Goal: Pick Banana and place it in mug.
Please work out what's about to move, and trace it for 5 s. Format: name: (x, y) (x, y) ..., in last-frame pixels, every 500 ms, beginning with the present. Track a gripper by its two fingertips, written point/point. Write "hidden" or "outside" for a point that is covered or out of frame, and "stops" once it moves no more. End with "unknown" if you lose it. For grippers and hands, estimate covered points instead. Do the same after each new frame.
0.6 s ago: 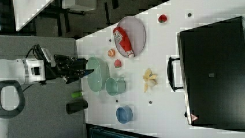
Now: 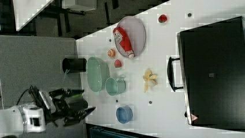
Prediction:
yellow peeled toy banana: (150, 80) (150, 80) (150, 80) (151, 79) (152, 78) (135, 77) (117, 78) (97, 83) (90, 86) (97, 89) (107, 89)
black robot gripper: (84, 91)/(95, 108) (109, 89)/(120, 100) (134, 87)/(146, 92) (145, 85)/(152, 88) (150, 83)/(153, 85) (135, 84)/(137, 85) (118, 86)/(120, 87) (96, 90)/(98, 91) (89, 93)/(91, 94) (97, 93)/(99, 95) (99, 91)/(102, 94)

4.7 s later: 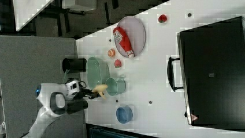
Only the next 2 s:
yellow peeled toy banana: (100, 90) (113, 88) (126, 86) (138, 84) (138, 84)
black robot gripper: (101, 94)/(103, 95) (98, 89)/(102, 93) (95, 85)/(102, 91) (91, 80)/(100, 89) (71, 74)/(81, 89)

